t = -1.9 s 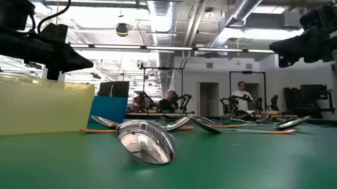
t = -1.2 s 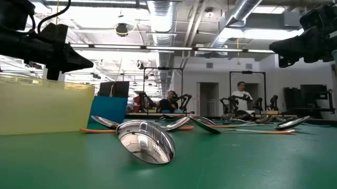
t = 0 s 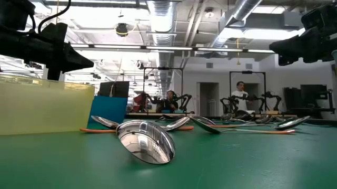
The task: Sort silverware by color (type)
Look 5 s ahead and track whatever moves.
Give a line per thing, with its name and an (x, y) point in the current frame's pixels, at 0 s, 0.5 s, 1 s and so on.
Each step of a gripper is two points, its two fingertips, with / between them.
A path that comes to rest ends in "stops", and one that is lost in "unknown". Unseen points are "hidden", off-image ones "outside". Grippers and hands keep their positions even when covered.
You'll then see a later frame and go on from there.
robot's left gripper: (93, 66)/(93, 66) (93, 63)/(93, 63) (93, 61)/(93, 61) (96, 38)/(96, 38) (94, 43)/(94, 43) (93, 26)/(93, 20) (89, 3)/outside outside outside outside outside
robot's right gripper: (272, 50)/(269, 51) (269, 46)/(267, 47) (270, 15)/(267, 19) (268, 19)/(266, 22) (266, 21)/(264, 24) (268, 12)/(266, 15) outside outside outside/(249, 7) (221, 32)/(226, 37) (196, 61)/(201, 64)

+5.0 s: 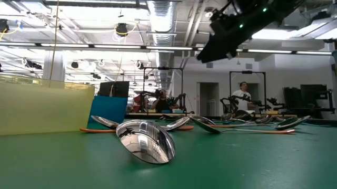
metal spoon with blue handle: (197, 121) (197, 121) (197, 121) (197, 121) (197, 121) (198, 121) (197, 115) (193, 92) (139, 58) (102, 66) (99, 76)
robot's left gripper: outside outside outside outside (118, 14)/(116, 3) (117, 18)/(115, 8) (117, 13)/(115, 2) (117, 5)/outside outside outside outside
robot's right gripper: (196, 61)/(201, 64) (183, 86)/(190, 87) (175, 103)/(181, 102) (176, 106)/(183, 106) (180, 117)/(186, 116) (182, 125)/(187, 124) (188, 126)/(189, 126) (181, 93)/(181, 93) (135, 60)/(136, 61) (99, 66)/(99, 66) (96, 79)/(97, 79)

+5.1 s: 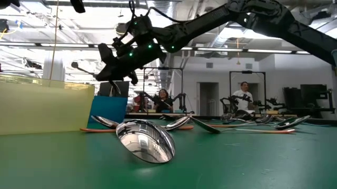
robot's left gripper: outside outside outside outside outside (119, 11)/outside (137, 13)/(126, 5) (152, 15)/(132, 9) (152, 56)/(124, 55) (147, 65)/(114, 64) (153, 86)/(119, 82)
robot's right gripper: (97, 79)/(98, 79) (99, 81)/(100, 82) (99, 90)/(100, 90) (98, 91)/(101, 92) (110, 61)/(115, 64) (165, 11)/(167, 15) outside outside outside outside outside

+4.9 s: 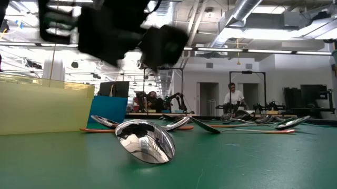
metal spoon with orange handle: (145, 141) (145, 141) (145, 141) (145, 141) (145, 141) (145, 141) (145, 141) (162, 136) (176, 84) (184, 54) hidden
robot's left gripper: (150, 76)/(117, 71) (158, 99)/(125, 97) (155, 103)/(122, 102) (159, 105)/(127, 103) (158, 106)/(127, 104) (153, 118)/(122, 114) (149, 133)/(122, 133) (141, 130)/(140, 130) (187, 79)/(187, 79) (193, 33)/(193, 33) outside

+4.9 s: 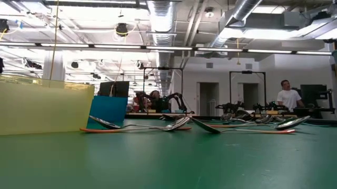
metal spoon with orange handle: hidden hidden hidden hidden hidden (105, 1) (100, 2) (99, 3) (97, 3) (93, 3) (91, 3)

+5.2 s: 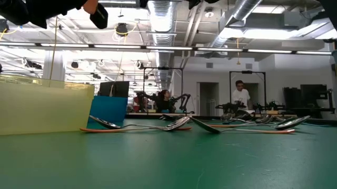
metal spoon with orange handle: (92, 2) (126, 1) hidden (24, 6) (4, 33) (24, 50) (33, 51) hidden hidden hidden hidden
robot's right gripper: outside outside outside outside (18, 11)/(18, 12) (32, 9)/(32, 9) (24, 6)/(24, 6) outside (46, 4)/(46, 4) (70, 19)/(70, 19) (58, 35)/(59, 35)

